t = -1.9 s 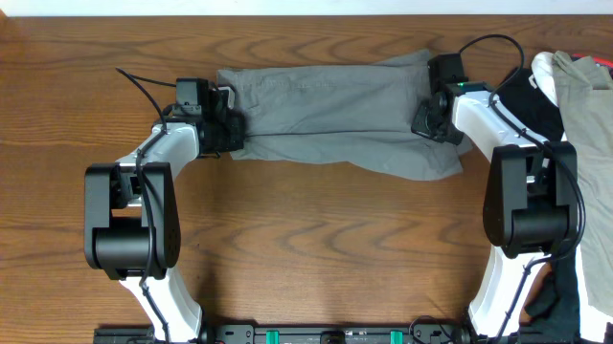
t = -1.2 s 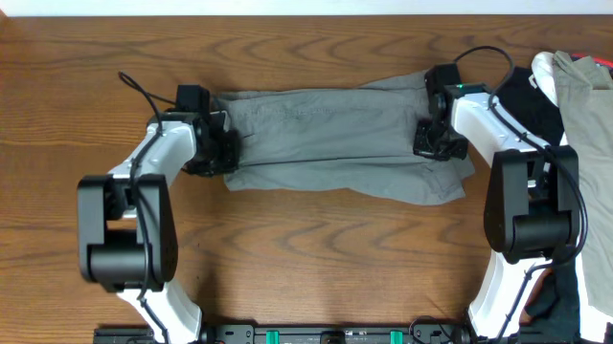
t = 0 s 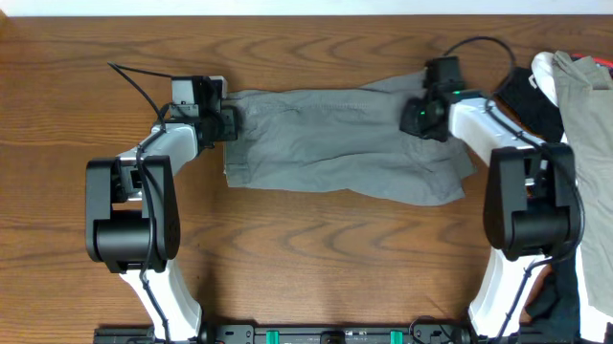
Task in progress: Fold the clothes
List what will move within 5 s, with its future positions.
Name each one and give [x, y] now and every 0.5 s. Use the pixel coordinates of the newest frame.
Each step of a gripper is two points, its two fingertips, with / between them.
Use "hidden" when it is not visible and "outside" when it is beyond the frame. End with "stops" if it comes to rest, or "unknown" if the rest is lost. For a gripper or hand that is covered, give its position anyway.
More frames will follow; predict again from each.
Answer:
grey shorts: [347, 140] [366, 147] [374, 150] [366, 155] [354, 161] [333, 166] [325, 168] [334, 179] [341, 185] stops
robot's left gripper: [226, 121]/[235, 121] [210, 120]/[229, 119] [270, 139]/[283, 141] [269, 176]/[276, 178] [248, 180]/[255, 181] [222, 155]/[239, 155] [253, 124]/[263, 125] [241, 128]/[249, 128] [215, 124]/[231, 124] [192, 161]/[221, 152] [216, 180]/[239, 166]
robot's right gripper: [414, 127]/[415, 127] [446, 139]/[448, 141] [408, 115]/[414, 116] [355, 135]/[360, 135] [407, 134]/[412, 136] [426, 123]/[436, 125] [342, 191]/[349, 187] [361, 225]/[366, 222] [367, 216]/[375, 211] [348, 172]/[362, 167] [330, 176]/[330, 176]

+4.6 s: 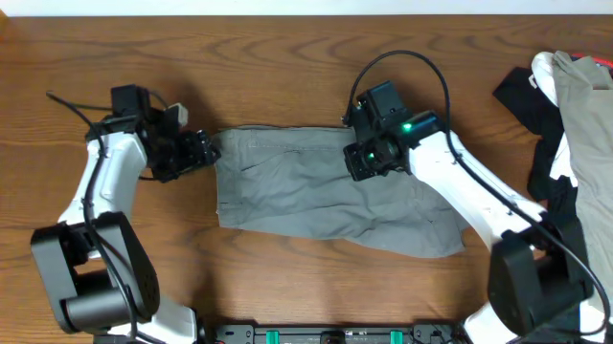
grey shorts: [341, 185] [341, 185] [343, 185] [297, 184] [253, 174] [288, 177] [307, 178] [311, 179] stops
robot's left gripper: [193, 167]/[221, 156] [218, 181]/[240, 168] [251, 173]/[266, 168] [234, 191]/[236, 190] [179, 138]/[182, 137] [244, 135]/[248, 135] [296, 148]/[300, 148] [322, 150]/[343, 149] [340, 163]/[364, 162] [284, 132]/[299, 132] [271, 179]/[283, 180]
robot's right gripper: [348, 166]/[353, 165] [328, 180]/[328, 180] [326, 182]/[326, 182] [336, 186]/[336, 186] [370, 139]/[371, 140] [379, 146]/[380, 146] [398, 152]/[400, 152] [402, 152]/[405, 153] [403, 153]/[406, 154] [349, 128]/[353, 127] [356, 178]/[357, 178]

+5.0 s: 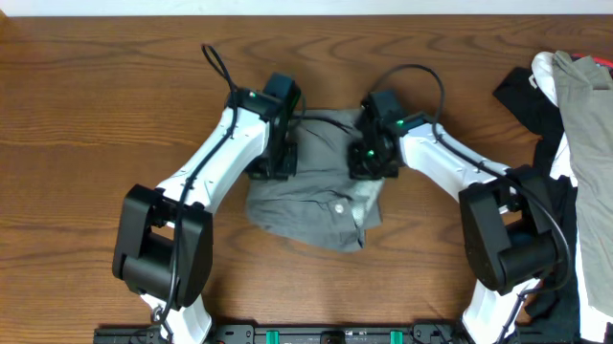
grey shorts: [315, 181] [324, 182] [333, 184] [336, 187] [338, 190] [338, 190] [337, 190] [331, 188] [326, 187] [299, 179] [212, 134]
robot's left gripper: [271, 179]/[283, 180] [268, 194]/[282, 196] [269, 181]/[290, 183] [270, 155]/[301, 158] [281, 150]/[312, 153] [300, 151]/[301, 151] [291, 153]/[292, 153] [250, 167]/[285, 165] [293, 175]/[314, 173] [257, 159]/[257, 158] [146, 128]/[147, 127]
robot's right gripper: [356, 178]/[357, 178] [368, 179]/[374, 179] [344, 176]/[355, 172] [356, 226]/[358, 225] [353, 220]/[360, 217] [367, 155]/[372, 155] [414, 189]/[414, 189] [374, 176]/[390, 173] [364, 171]/[380, 167] stops

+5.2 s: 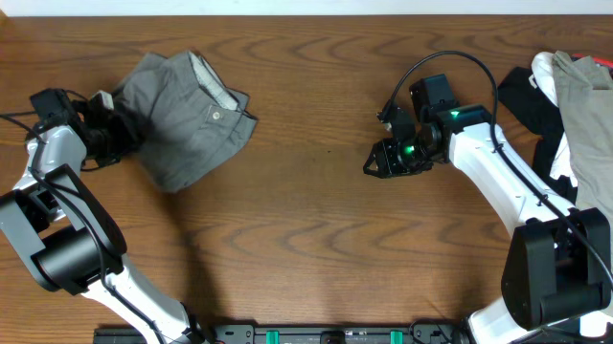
grey shorts: [183, 119] [176, 133] [182, 125] [180, 125] [181, 126] [179, 130] [175, 135] [169, 138] stops
robot's left gripper: [141, 139]/[141, 139] [138, 168]/[140, 163] [155, 166]/[160, 152] [103, 131]/[108, 126] [153, 111]/[154, 111] [132, 139]/[133, 139] [126, 163]/[128, 162] [92, 108]/[124, 96] [159, 120]/[197, 119] [198, 161]/[249, 168] [198, 161]/[249, 168]
robot's right gripper: [365, 169]/[380, 168] [365, 171]/[380, 170] [366, 171]/[380, 171] [364, 170]/[380, 169] [364, 168]/[380, 167] [364, 168]/[380, 168] [366, 174]/[381, 175] [365, 171]/[381, 172] [464, 108]/[498, 116] [499, 113]/[555, 131] [494, 130]/[549, 148]

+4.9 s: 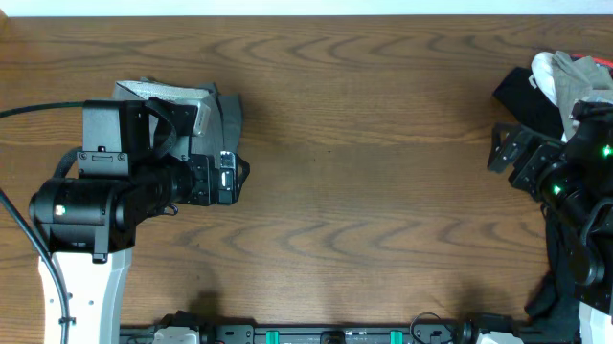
robot's left gripper: [198, 161]/[249, 168] [164, 151]/[227, 169] [182, 187]/[237, 204] [197, 197]/[246, 212] stops
robot's right gripper: [495, 126]/[550, 145] [489, 147]/[543, 167] [488, 149]/[542, 169] [488, 149]/[542, 169] [488, 149]/[542, 169] [488, 149]/[542, 169] [479, 144]/[537, 146] [425, 204]/[475, 188] [418, 208]/[465, 193] stops

